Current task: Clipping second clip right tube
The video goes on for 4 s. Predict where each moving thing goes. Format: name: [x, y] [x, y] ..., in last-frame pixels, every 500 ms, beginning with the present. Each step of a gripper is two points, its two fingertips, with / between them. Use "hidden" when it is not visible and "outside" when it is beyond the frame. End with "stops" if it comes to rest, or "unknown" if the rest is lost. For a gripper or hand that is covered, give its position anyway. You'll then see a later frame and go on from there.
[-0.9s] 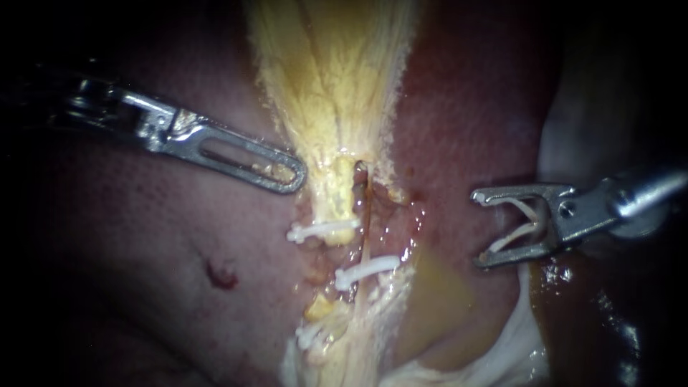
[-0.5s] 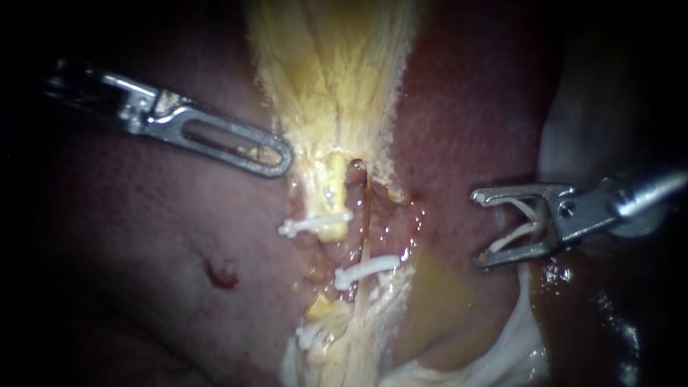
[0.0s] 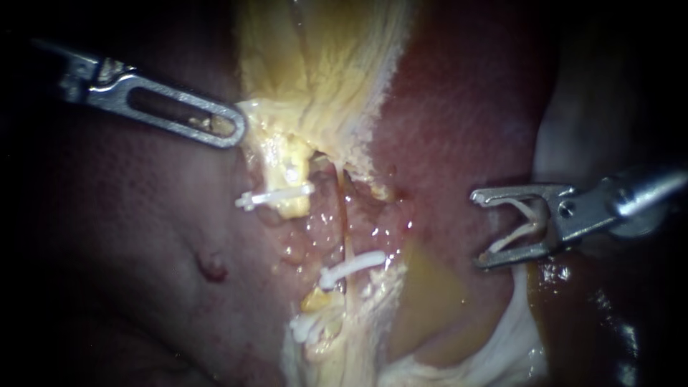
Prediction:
white surgical clip: [514, 226] [464, 239] [421, 239] [381, 242] [354, 264] [347, 289] [347, 295] [353, 291] [360, 286]
right gripper: [473, 196]/[477, 262] [425, 211]/[428, 279] [387, 214]/[387, 275] [354, 221]/[348, 276] [322, 244]/[322, 301] [305, 272]/[320, 328] [301, 278]/[321, 336] [307, 284]/[322, 325] [315, 290]/[322, 310]

